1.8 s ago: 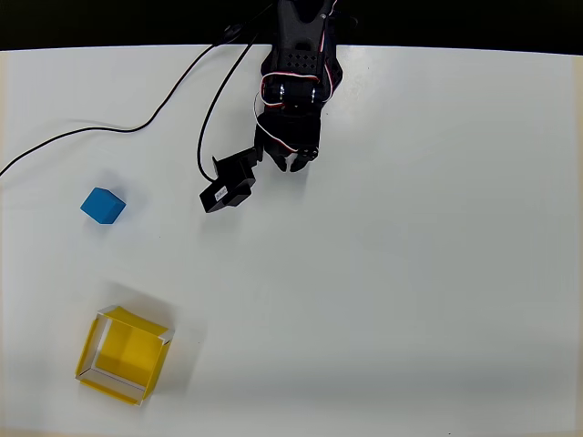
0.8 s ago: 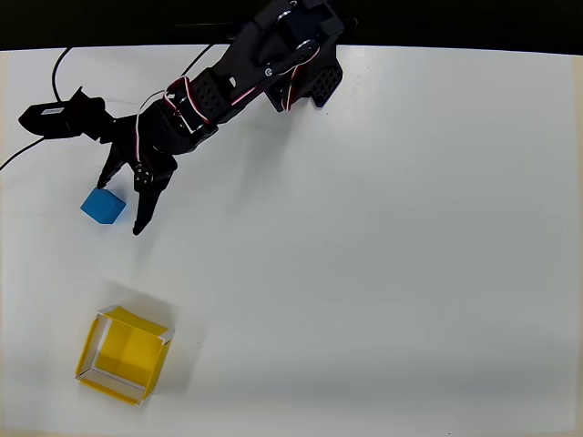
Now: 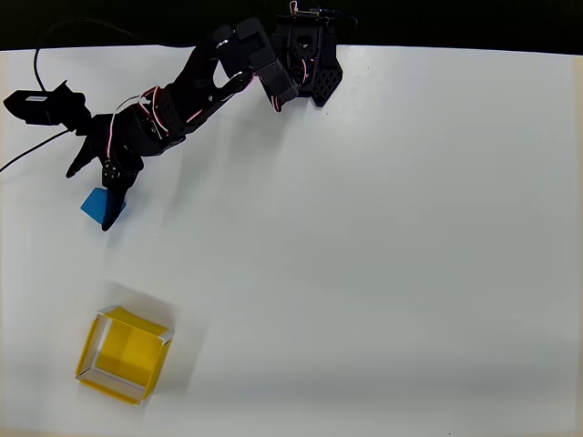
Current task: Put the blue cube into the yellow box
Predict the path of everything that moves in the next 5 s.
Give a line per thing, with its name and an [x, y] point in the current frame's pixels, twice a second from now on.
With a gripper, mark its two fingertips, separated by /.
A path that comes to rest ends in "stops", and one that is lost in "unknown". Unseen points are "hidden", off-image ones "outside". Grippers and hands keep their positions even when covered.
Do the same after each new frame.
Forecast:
blue cube: [103, 206] [103, 206] [103, 206] [103, 207] [99, 211] [77, 228] [60, 267] [69, 328] [97, 354] [106, 357] [117, 355]
gripper: [72, 178]/[93, 230] [72, 189]/[95, 239] [76, 200]/[100, 248] [83, 205]/[105, 246] [91, 207]/[105, 230] [89, 211]/[102, 230] [32, 266]/[48, 287] [48, 342]/[67, 360] [86, 360]/[104, 376] [91, 363]/[110, 379] [99, 354]/[124, 375]

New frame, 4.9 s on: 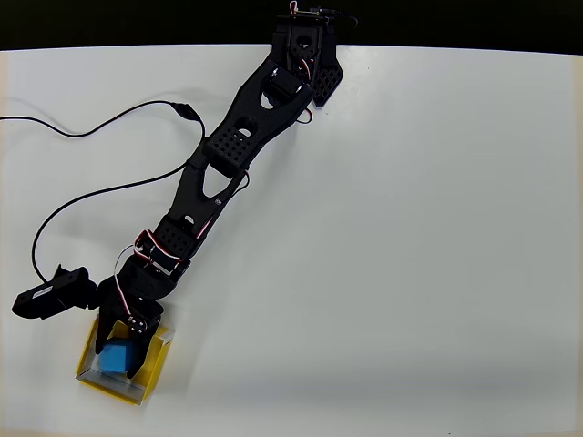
gripper: [97, 357]/[121, 378] [132, 335]/[150, 348] [226, 285]/[238, 288] [261, 236]/[263, 237] [282, 192]/[282, 192] [285, 169]/[285, 169] stops

